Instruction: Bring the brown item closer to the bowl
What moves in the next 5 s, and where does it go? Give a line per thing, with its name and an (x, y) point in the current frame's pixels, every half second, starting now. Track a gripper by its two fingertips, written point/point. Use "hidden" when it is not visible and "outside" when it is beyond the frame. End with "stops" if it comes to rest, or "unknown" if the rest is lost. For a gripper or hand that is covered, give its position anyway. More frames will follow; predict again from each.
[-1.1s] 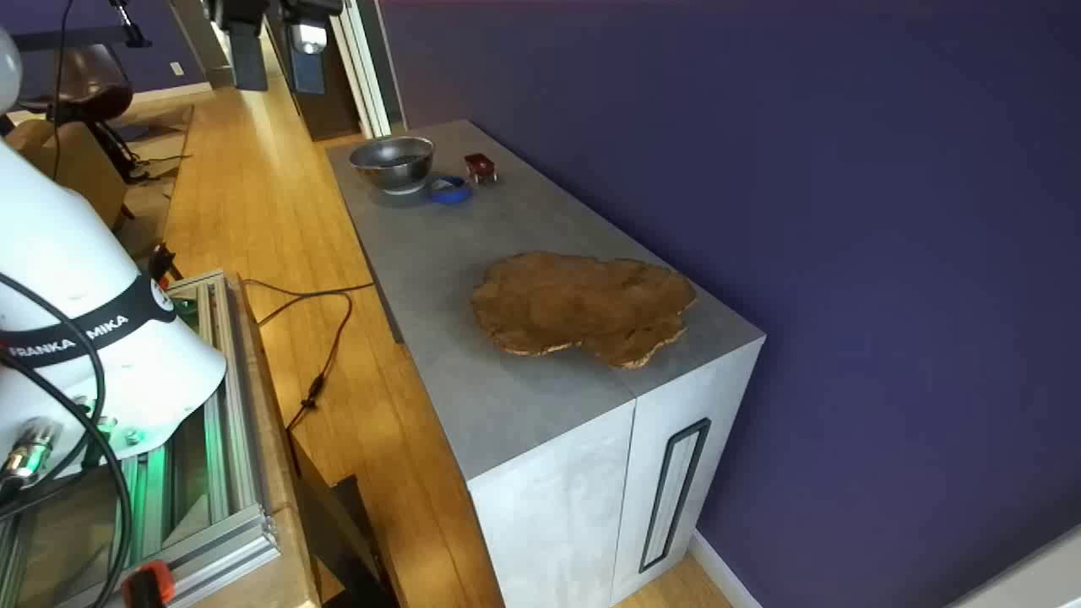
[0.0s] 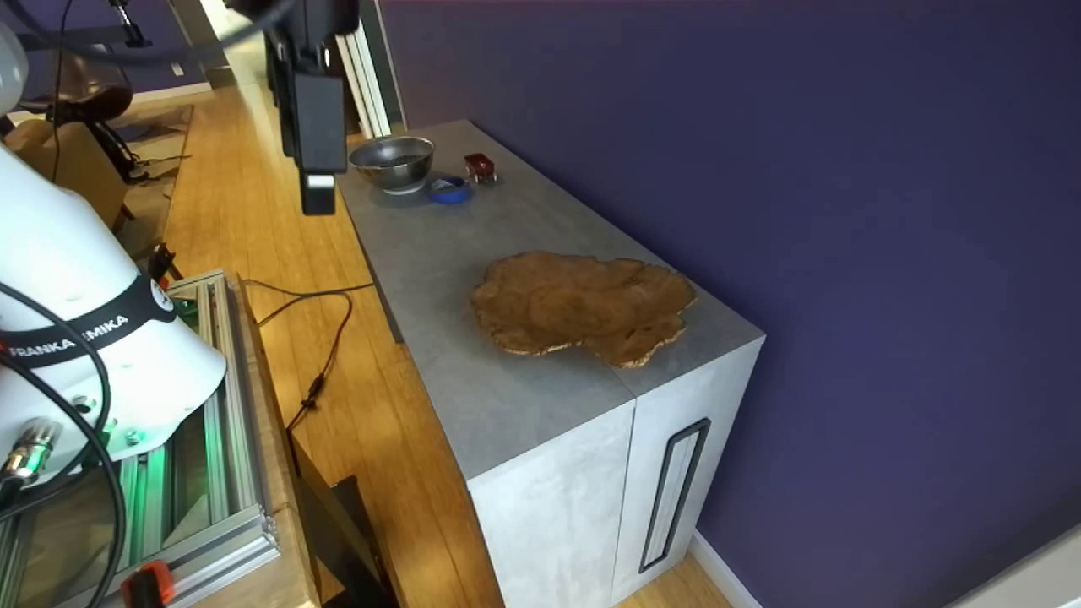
gripper: (321, 215)/(304, 163) (335, 273)/(326, 208) (328, 288)/(326, 218) (350, 319)/(353, 235) (375, 294)/(382, 216) (428, 304)/(447, 239) (476, 365)/(494, 287) (483, 368)/(495, 291) (498, 372)/(499, 301) (515, 374)/(505, 307) (525, 371)/(515, 310)

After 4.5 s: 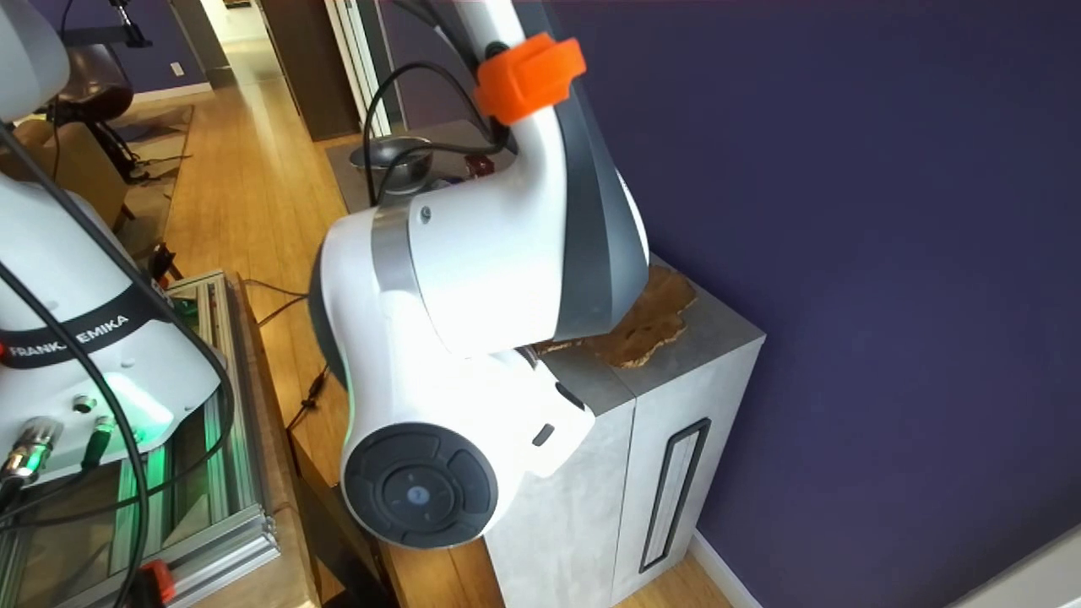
brown wooden slab: (583, 306) (583, 306) (583, 306) (579, 292) (574, 278) (521, 251) (477, 219) (473, 199) (469, 183) (477, 185) (496, 199)
gripper: (514, 374)/(505, 307) (524, 371)/(514, 309) (532, 358)/(528, 322) (533, 341)/(533, 334) (529, 320)/(529, 313) (452, 296)/(450, 288) (429, 255)/(427, 248) (426, 246)/(424, 240) (423, 221)/(421, 216) (432, 218)/(430, 213) (464, 232)/(462, 227)

